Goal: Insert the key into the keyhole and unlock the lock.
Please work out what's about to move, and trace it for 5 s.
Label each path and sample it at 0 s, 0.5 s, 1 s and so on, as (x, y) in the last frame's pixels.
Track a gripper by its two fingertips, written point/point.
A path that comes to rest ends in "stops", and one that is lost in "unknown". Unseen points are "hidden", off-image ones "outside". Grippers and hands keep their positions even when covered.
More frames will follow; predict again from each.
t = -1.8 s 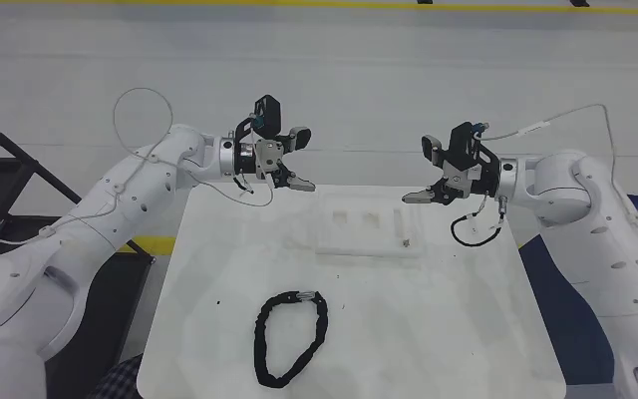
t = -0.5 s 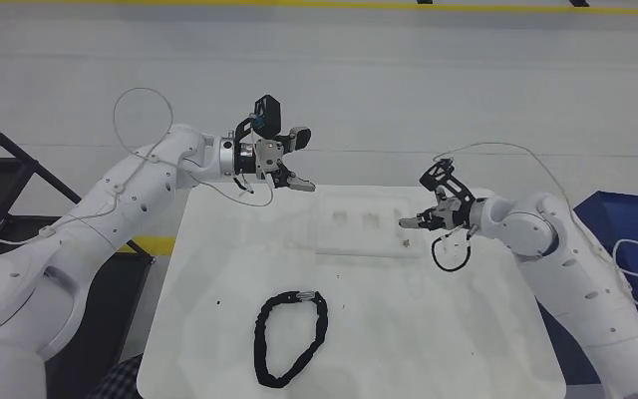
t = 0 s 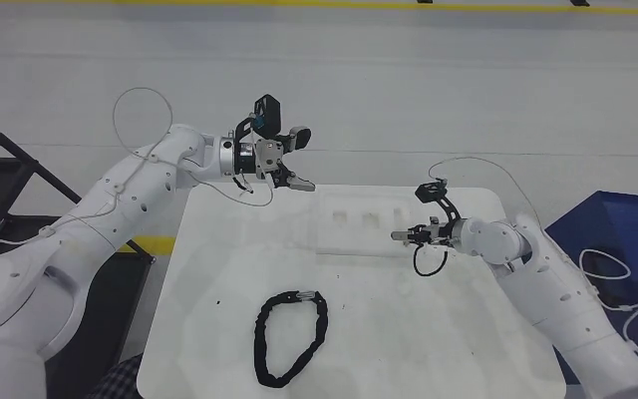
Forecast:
small metal key: (406, 243) (406, 243) (406, 243) (406, 243) (406, 243) (406, 243) (407, 240) (407, 232) (396, 222) (399, 211) (399, 211)
robot's right gripper: (390, 236)/(427, 227) (384, 235)/(421, 236) (385, 234)/(424, 237) (379, 242)/(424, 243) (391, 242)/(410, 243) (400, 245)/(406, 245) (405, 242)/(407, 242) (404, 228)/(406, 228) (395, 221)/(396, 222) (400, 210)/(401, 210) (400, 210)/(401, 210)

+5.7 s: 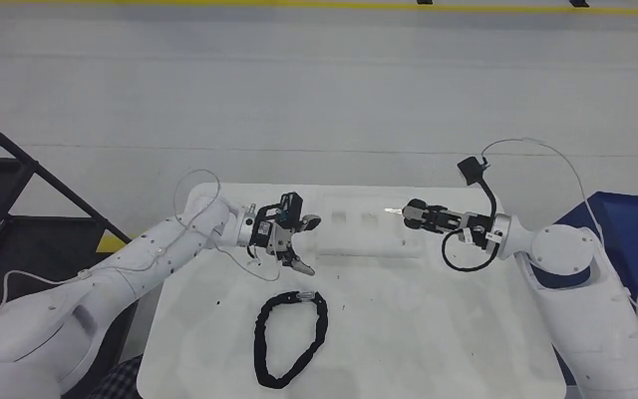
small metal key: (399, 211) (399, 211) (399, 211) (399, 211) (399, 211) (399, 211) (399, 211) (398, 216) (391, 239) (387, 249) (386, 249)
black chain lock: (290, 337) (290, 337) (290, 337) (290, 337) (290, 337) (290, 337) (291, 333) (300, 313) (327, 281) (347, 276) (350, 266)
robot's left gripper: (318, 217)/(313, 273) (317, 254)/(307, 308) (311, 261)/(299, 315) (310, 260)/(300, 315) (302, 267)/(292, 322) (306, 271)/(300, 319) (306, 288)/(306, 290) (321, 266)/(321, 268) (339, 248)/(339, 250) (361, 248)/(361, 251) (362, 247)/(362, 250)
robot's right gripper: (400, 210)/(401, 210) (400, 210)/(401, 210) (400, 210)/(401, 210) (400, 210)/(401, 210) (400, 210)/(401, 210) (400, 210)/(401, 210) (400, 210)/(401, 210) (399, 211)/(399, 211) (388, 240)/(389, 240) (385, 249)/(386, 248) (385, 247)/(386, 246)

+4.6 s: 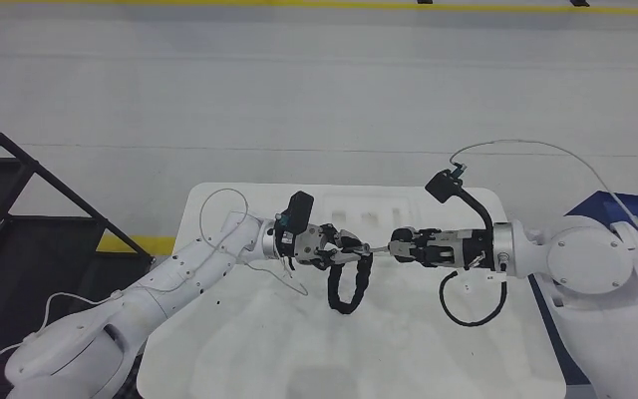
small metal key: (386, 249) (388, 251) (394, 258) (390, 260) (385, 260) (384, 258) (384, 257) (382, 260) (380, 261) (378, 262) (375, 263)
robot's left gripper: (362, 247)/(362, 250) (362, 248)/(362, 250) (368, 252)/(368, 254) (368, 259)/(367, 262) (367, 256)/(366, 258) stops
robot's right gripper: (385, 247)/(386, 246) (386, 246)/(387, 245) (392, 259)/(393, 257) (389, 258)/(390, 256) (382, 260)/(384, 259) (383, 255)/(384, 254) (381, 258)/(383, 257) (380, 260)/(382, 259) (379, 261)/(380, 260) (377, 262)/(378, 261) (374, 265)/(375, 264)

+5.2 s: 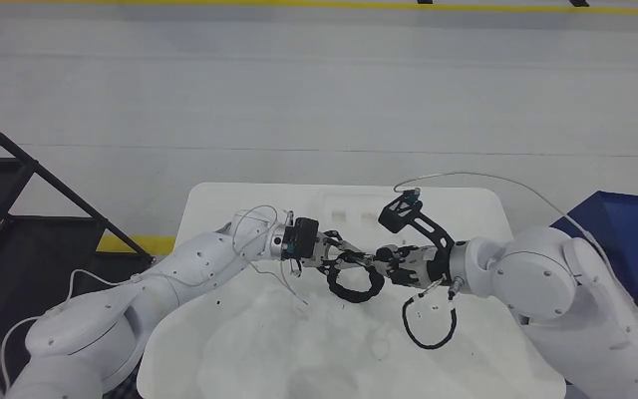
small metal key: (374, 263) (372, 262) (370, 262) (370, 256) (372, 241) (367, 212) (368, 218) (369, 227) (371, 236) (372, 247) (372, 255)
black chain lock: (355, 277) (355, 277) (357, 278) (356, 278) (353, 272) (347, 254) (347, 262) (347, 265) (346, 267) (348, 271) (351, 276)
robot's left gripper: (365, 257)/(364, 259) (367, 257)/(366, 260) (369, 261)/(369, 263) (369, 258)/(369, 260) (365, 250)/(365, 252) (356, 225)/(356, 227) (357, 232)/(357, 234) (363, 240)/(363, 242) (366, 241)/(366, 243) (365, 251)/(365, 253) (365, 257)/(365, 259)
robot's right gripper: (372, 265)/(373, 264) (371, 264)/(372, 263) (368, 263)/(369, 262) (366, 255)/(367, 254) (349, 240)/(388, 216) (365, 271)/(394, 211) (365, 273)/(393, 208) (362, 285)/(383, 210) (361, 299)/(374, 223) (373, 284)/(383, 210) (373, 262)/(376, 230)

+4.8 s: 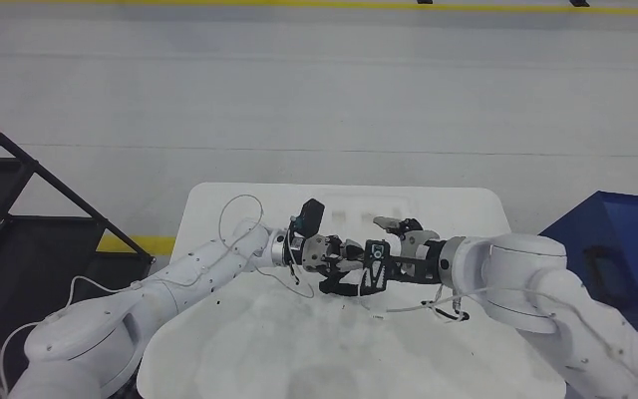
small metal key: (372, 254) (373, 256) (374, 259) (373, 259) (371, 258) (361, 280) (351, 310) (353, 325) (355, 335) stops
black chain lock: (351, 274) (352, 277) (354, 278) (356, 285) (358, 293) (355, 299) (352, 303) stops
robot's left gripper: (365, 256)/(365, 258) (365, 257)/(365, 259) (367, 260)/(366, 262) (369, 262)/(369, 264) (364, 260)/(364, 262) (342, 280)/(342, 282) (336, 304)/(335, 306) (352, 270)/(339, 319) (344, 189)/(335, 250) (343, 133)/(345, 193) (343, 131)/(346, 191)
robot's right gripper: (374, 271)/(380, 215) (371, 257)/(373, 240) (367, 261)/(370, 248) (370, 256)/(370, 255) (368, 260)/(376, 243) (378, 274)/(408, 217) (384, 273)/(414, 219) (385, 272)/(407, 217) (405, 239)/(415, 181) (421, 202)/(430, 144) (425, 197)/(434, 140)

